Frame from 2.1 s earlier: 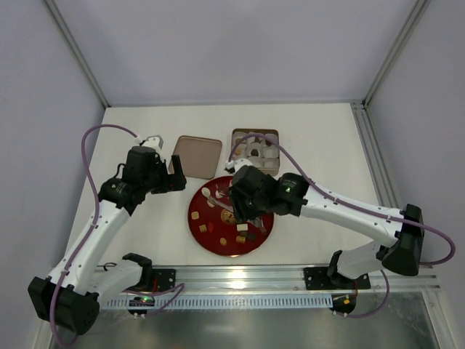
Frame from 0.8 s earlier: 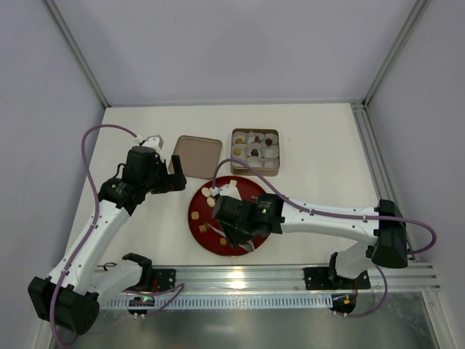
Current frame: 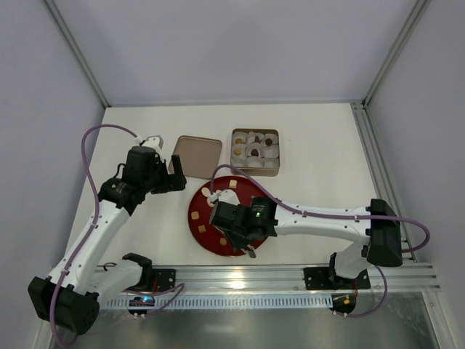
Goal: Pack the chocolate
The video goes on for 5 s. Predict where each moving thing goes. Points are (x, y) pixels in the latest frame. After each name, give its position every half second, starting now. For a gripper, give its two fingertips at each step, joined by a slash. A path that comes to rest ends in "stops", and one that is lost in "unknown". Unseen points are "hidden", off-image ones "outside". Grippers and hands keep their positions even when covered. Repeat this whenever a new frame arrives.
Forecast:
red chocolate: hidden hidden hidden (239, 179) (251, 164) (268, 144) (269, 147) (270, 150) (269, 153) stops
metal tongs: (234, 238) (234, 237) (239, 229) (250, 207) (265, 180) (278, 158) (279, 159) (279, 161) (291, 149) (306, 141) (312, 146)
robot's right gripper: (234, 244)/(241, 240) (235, 242)/(241, 238) (238, 236)/(244, 232) (248, 216)/(254, 213) (271, 178)/(278, 177) (277, 165)/(283, 164) (278, 165)/(284, 164) (278, 167)/(285, 167) (279, 163)/(288, 162) (312, 141)/(324, 144) (310, 152)/(323, 155)

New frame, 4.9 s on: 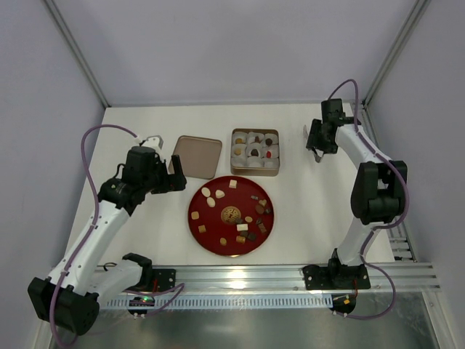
metal tongs: (312, 143) (312, 152) stops
robot's left gripper: (160, 183)/(185, 180) (160, 183)/(186, 180) (160, 183)/(186, 181) (159, 173)/(186, 170) (158, 157)/(179, 157) (165, 160)/(177, 158) (170, 156)/(174, 155) (178, 156)/(178, 156) (172, 161)/(172, 160) (169, 154)/(170, 154) (170, 153)/(171, 153)
robot's right gripper: (311, 149)/(324, 152) (305, 164)/(320, 167) (301, 167)/(322, 171) (302, 149)/(323, 155) (260, 136)/(278, 139) (236, 143)/(252, 143) (223, 150)/(240, 150) (217, 151)/(233, 150) (214, 148)/(230, 147) (213, 150)/(229, 149) (210, 149)/(225, 148)

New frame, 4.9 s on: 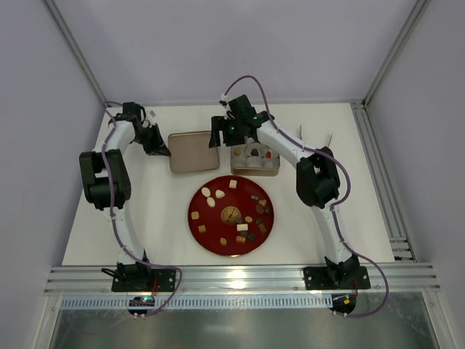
square gold lid: (194, 152) (195, 148) (197, 146) (200, 143) (216, 124) (224, 115) (227, 117) (229, 121) (232, 119) (239, 116) (241, 111)
robot's left gripper: (170, 155)/(171, 154) (171, 152)/(171, 152) (173, 152)/(173, 152) (171, 148)/(177, 144) (190, 138)/(209, 145) (209, 137)/(227, 153) (217, 126)/(229, 138) (224, 124)/(229, 132) (229, 125)/(230, 126) (236, 125)/(237, 126) (238, 117)/(239, 118)
robot's right gripper: (210, 147)/(225, 146) (208, 150)/(223, 149) (202, 148)/(213, 150) (210, 149)/(211, 150) (225, 125)/(225, 126) (235, 119)/(236, 120) (240, 121)/(241, 122) (241, 126)/(242, 127) (243, 123)/(244, 125) (251, 105)/(265, 117) (284, 85)/(299, 95)

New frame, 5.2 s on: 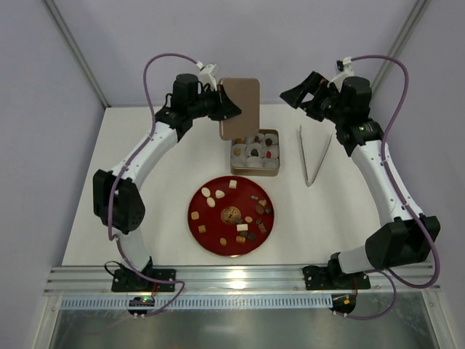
square gold lid: (239, 109) (256, 135) (255, 136) (253, 142) (250, 143) (248, 143) (249, 143) (249, 144) (248, 143) (249, 143) (252, 145)
robot's left gripper: (241, 112)/(242, 112) (253, 132)/(254, 131) (251, 136)/(252, 135) (249, 142)/(251, 138) (243, 148)/(246, 141) (236, 146)/(240, 138) (231, 149)/(235, 142) (227, 153)/(232, 148) (225, 155)/(230, 150) (227, 151)/(233, 147) (228, 159)/(235, 156)
robot's right gripper: (283, 95)/(300, 104) (275, 125)/(292, 135) (271, 135)/(288, 144) (269, 138)/(286, 148) (268, 141)/(284, 150) (267, 142)/(284, 151) (267, 143)/(283, 151) (265, 147)/(282, 155) (264, 150)/(280, 157) stops

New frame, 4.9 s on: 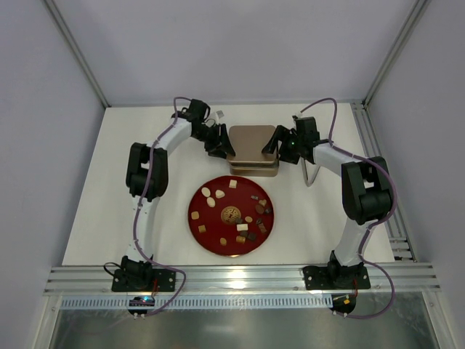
robot's left gripper: (228, 159)/(235, 155) (231, 163)/(237, 161) (230, 164)/(238, 162) (230, 163)/(239, 162) (229, 165)/(238, 164) (228, 166)/(238, 165) (229, 169)/(238, 167) (229, 170)/(239, 167) (227, 166)/(238, 163) (221, 152)/(232, 147) (222, 144)/(231, 139)
robot's right gripper: (263, 151)/(278, 159) (263, 151)/(278, 158) (264, 152)/(278, 159) (264, 152)/(278, 159) (266, 153)/(277, 159) (270, 154)/(277, 159) (270, 155)/(280, 162) (266, 141)/(279, 148) (267, 136)/(276, 141) stops

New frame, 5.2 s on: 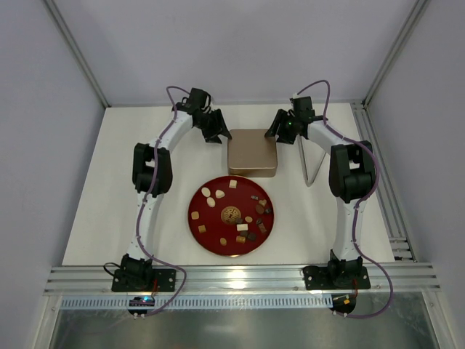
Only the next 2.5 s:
robot's left gripper: (222, 143)/(231, 139) (225, 142)/(231, 138) (228, 140)/(232, 137) (226, 139)/(230, 137) (205, 137)/(217, 133) (179, 166)/(194, 165)
robot's right gripper: (266, 137)/(276, 142) (267, 138)/(276, 142) (264, 138)/(274, 142) (264, 137)/(275, 142) (275, 119)/(295, 125) (303, 154)/(326, 157)

